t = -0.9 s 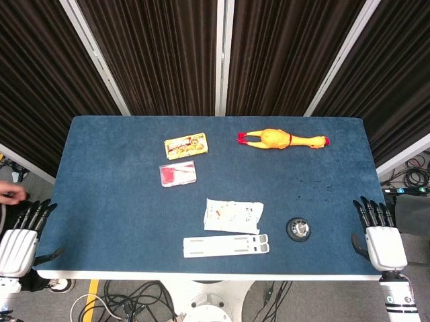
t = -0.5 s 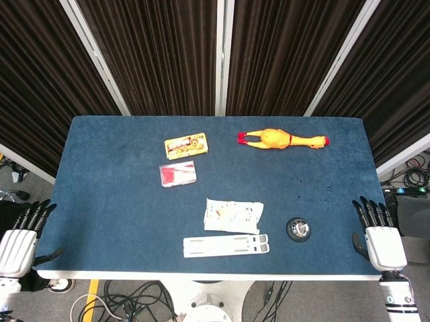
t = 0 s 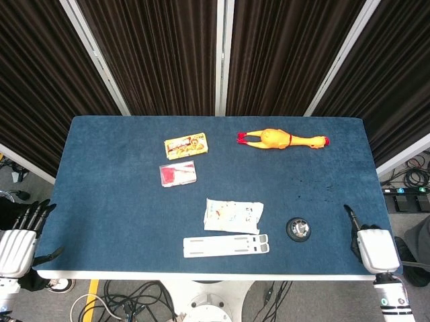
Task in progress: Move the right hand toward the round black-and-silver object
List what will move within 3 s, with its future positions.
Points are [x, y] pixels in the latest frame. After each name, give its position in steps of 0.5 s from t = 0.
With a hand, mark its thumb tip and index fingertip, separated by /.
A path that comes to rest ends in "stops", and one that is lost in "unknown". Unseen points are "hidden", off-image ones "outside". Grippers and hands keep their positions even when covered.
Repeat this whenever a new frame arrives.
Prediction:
right robot hand: [357, 235]/[345, 205] [333, 246]/[316, 221] [323, 249]/[305, 226] stops

